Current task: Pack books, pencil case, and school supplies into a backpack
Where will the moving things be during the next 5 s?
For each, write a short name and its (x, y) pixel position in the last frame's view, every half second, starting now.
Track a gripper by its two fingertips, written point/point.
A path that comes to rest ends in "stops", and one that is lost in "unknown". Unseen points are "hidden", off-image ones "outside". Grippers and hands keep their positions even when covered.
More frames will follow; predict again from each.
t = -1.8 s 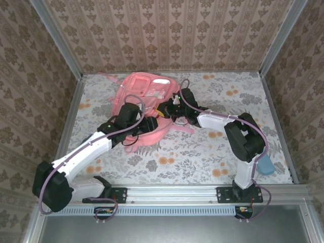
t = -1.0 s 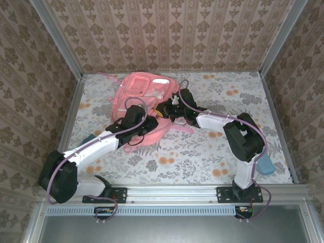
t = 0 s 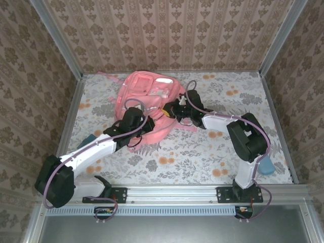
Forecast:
pink backpack: (148, 107) (150, 106) (151, 106) (152, 106) (153, 106) (154, 107) (155, 108) (157, 108) (164, 107) (170, 103) (173, 102)
robot's left gripper: (152, 121)/(152, 121) (155, 122)/(157, 122) (158, 125)/(162, 125) (158, 126)/(161, 126) (158, 125)/(158, 125) (151, 126)/(151, 126) (161, 127)/(161, 127) (154, 126)/(154, 126) (143, 124)/(143, 124) (143, 112)/(144, 112) (122, 108)/(137, 106)
robot's right gripper: (163, 107)/(163, 108) (166, 104)/(168, 108) (163, 109)/(164, 112) (163, 110)/(164, 112) (165, 111)/(165, 112) (170, 108)/(171, 110) (165, 110)/(168, 116) (171, 110)/(171, 111) (182, 104)/(182, 106) (187, 100)/(187, 101) (194, 101)/(201, 109)

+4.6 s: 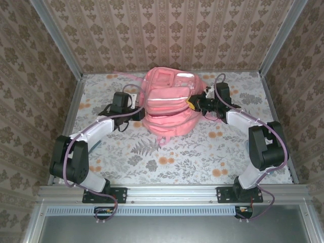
light blue pencil case: (260, 159) (260, 159) (260, 159) (260, 159) (248, 146) (233, 134) (233, 134) (223, 136) (223, 136) (223, 135) (223, 128)
robot's left gripper: (139, 111)/(144, 111) (119, 109)/(135, 106) (112, 112)/(129, 107) (113, 112)/(130, 107) (115, 112)/(131, 107) (116, 112)/(132, 107) (117, 112)/(133, 107) (118, 112)/(134, 107) (119, 112)/(134, 107) (128, 108)/(144, 105) (162, 106)/(171, 114)
robot's right gripper: (188, 100)/(188, 101) (198, 102)/(208, 111) (238, 125)/(252, 136) (251, 143)/(263, 158) (237, 133)/(249, 147) (225, 112)/(240, 123) (229, 121)/(243, 132) (217, 132)/(234, 139) (216, 138)/(234, 143) (218, 140)/(230, 142) (218, 130)/(230, 134)

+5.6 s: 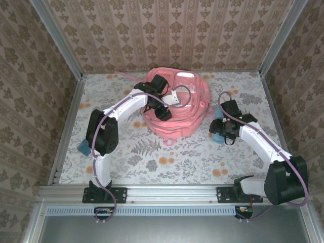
light blue pencil case: (220, 125) (218, 123) (216, 121) (210, 118) (200, 116) (196, 116) (195, 115) (194, 110) (193, 105) (190, 104) (189, 104)
robot's left gripper: (166, 109)/(170, 117) (167, 106)/(171, 117) (172, 108)/(173, 114) (173, 100)/(173, 101) (172, 96)/(172, 96) (172, 96)/(172, 96) (172, 97)/(172, 97) stops
robot's right gripper: (215, 129)/(226, 132) (213, 128)/(225, 132) (211, 127)/(223, 132) (206, 121)/(218, 125) (194, 122)/(206, 124) (192, 121)/(202, 123) (190, 120)/(200, 121) (188, 115)/(201, 115) (190, 110)/(199, 111) (190, 101)/(202, 104) (197, 112)/(206, 116)

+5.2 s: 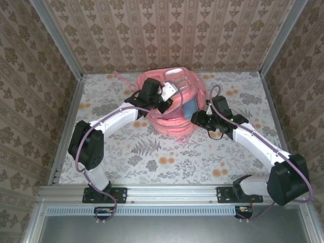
pink backpack: (172, 101) (172, 103) (172, 104) (173, 105) (175, 105) stops
light blue pencil case: (189, 104) hidden hidden hidden hidden (191, 91) stops
robot's left gripper: (172, 98)/(172, 98) (173, 101)/(173, 101) (174, 103)/(174, 103) (183, 98)/(183, 98) (182, 98)/(182, 98) (184, 96)/(184, 96) stops
robot's right gripper: (193, 118)/(199, 120) (190, 107)/(193, 108) (193, 103)/(198, 106) (183, 125)/(192, 126) (172, 126)/(179, 126) (179, 123)/(186, 124) (173, 125)/(183, 126) (176, 122)/(181, 123) (185, 122)/(189, 122) (173, 122)/(179, 122) (176, 120)/(177, 120)

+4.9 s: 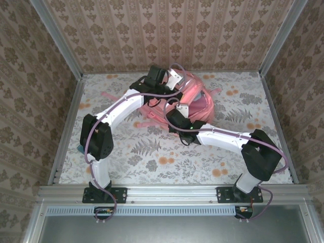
robot's left gripper: (184, 95)/(184, 95) (184, 94)/(184, 94) (183, 95)/(184, 95) (148, 104)/(157, 102) (153, 116)/(158, 112) (156, 113)/(158, 111) (159, 102)/(159, 102) stops
robot's right gripper: (176, 120)/(178, 120) (178, 120)/(178, 120) (189, 120)/(189, 120) (187, 123)/(198, 126) (184, 124)/(196, 127) (184, 125)/(195, 128) (177, 123)/(189, 125) (171, 124)/(181, 126) (178, 126)/(179, 126) (172, 124)/(184, 127) (178, 127)/(182, 127)

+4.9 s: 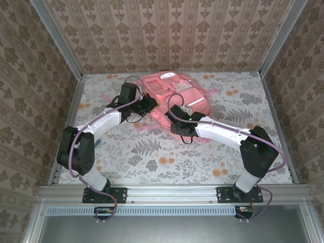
robot's left gripper: (158, 103)/(158, 103) (155, 103)/(155, 103) (152, 102)/(152, 102) (148, 106)/(152, 102) (154, 119)/(160, 114) (160, 121)/(165, 116) (165, 117)/(165, 117) (165, 111)/(165, 111) (165, 108)/(165, 108) stops
robot's right gripper: (177, 126)/(183, 127) (189, 127)/(189, 127) (181, 125)/(189, 124) (175, 123)/(186, 124) (180, 118)/(192, 122) (182, 119)/(194, 124) (181, 120)/(193, 124) (173, 122)/(185, 123) (173, 126)/(182, 127) (175, 124)/(180, 125) (179, 125)/(180, 125)

